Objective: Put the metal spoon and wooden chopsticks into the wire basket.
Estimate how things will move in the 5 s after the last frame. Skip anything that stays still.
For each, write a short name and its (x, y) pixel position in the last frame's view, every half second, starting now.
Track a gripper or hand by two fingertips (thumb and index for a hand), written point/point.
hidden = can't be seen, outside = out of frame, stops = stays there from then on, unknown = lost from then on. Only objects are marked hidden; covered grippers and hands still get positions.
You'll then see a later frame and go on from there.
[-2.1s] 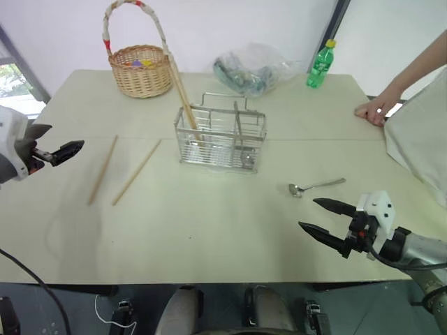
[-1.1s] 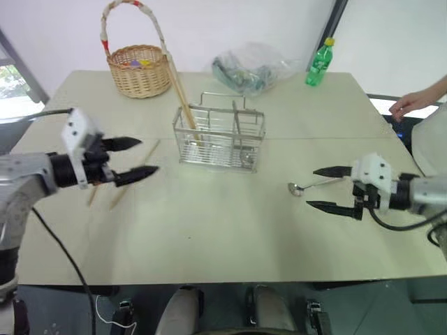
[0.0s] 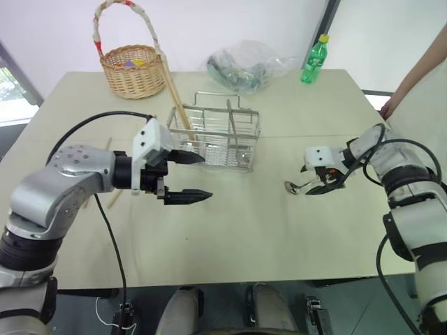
metal spoon: (312, 184) (311, 183) (306, 186) (271, 135) (226, 63) (237, 124) (237, 128) (237, 131) (238, 131) (242, 131) (242, 131)
wooden chopstick: (97, 173) (97, 173) (97, 173) (97, 173) (96, 173) (93, 174) (95, 173) (97, 172) (98, 171) (102, 169) (100, 148)
left gripper: (205, 160)/(213, 194) (206, 152)/(214, 187) (201, 142)/(210, 176) (195, 129)/(206, 161) (189, 114)/(203, 146) (184, 112)/(199, 143) (123, 104)/(147, 121) (78, 107)/(107, 112) (92, 146)/(116, 152) (97, 155)/(116, 159) (96, 136)/(102, 137)
right gripper: (300, 172)/(305, 194) (301, 179)/(303, 188) (298, 186)/(299, 189) (265, 136)/(264, 140) (223, 65)/(221, 69) (233, 96)/(229, 104) (257, 105)/(250, 130) (276, 121)/(266, 160) (277, 159)/(268, 194) (286, 159)/(274, 193) (286, 157)/(274, 191)

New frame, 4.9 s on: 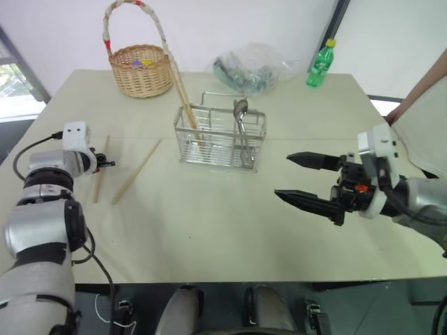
wooden chopstick: (102, 169) (90, 66) (146, 46) (188, 63) (203, 115) (209, 113) stops
wooden chopstick: (137, 172) (137, 172) (137, 172) hidden hidden (137, 172) (137, 172) (137, 172) (133, 168) (111, 40) (190, 63)
left gripper: (100, 158)/(105, 159) (82, 49)/(87, 50) (135, 13)/(140, 12) (185, 57)/(191, 57) (173, 58)/(202, 53) (115, 71)/(148, 78) (135, 143)/(159, 153) (138, 152)/(156, 162) (140, 150)/(145, 152) (90, 7)/(96, 8) (183, 36)/(189, 36)
right gripper: (286, 157)/(274, 191) (288, 155)/(275, 188) (290, 154)/(275, 185) (293, 150)/(276, 179) (295, 149)/(278, 174) (298, 149)/(281, 175) (290, 154)/(275, 183) (289, 156)/(275, 185) (290, 154)/(275, 183) (289, 152)/(274, 182) (293, 152)/(277, 179)
human hand: (389, 124)/(384, 121) (390, 125)/(386, 121) (389, 123)/(384, 120) (388, 119)/(383, 117) (383, 115)/(380, 113) outside outside outside outside outside outside

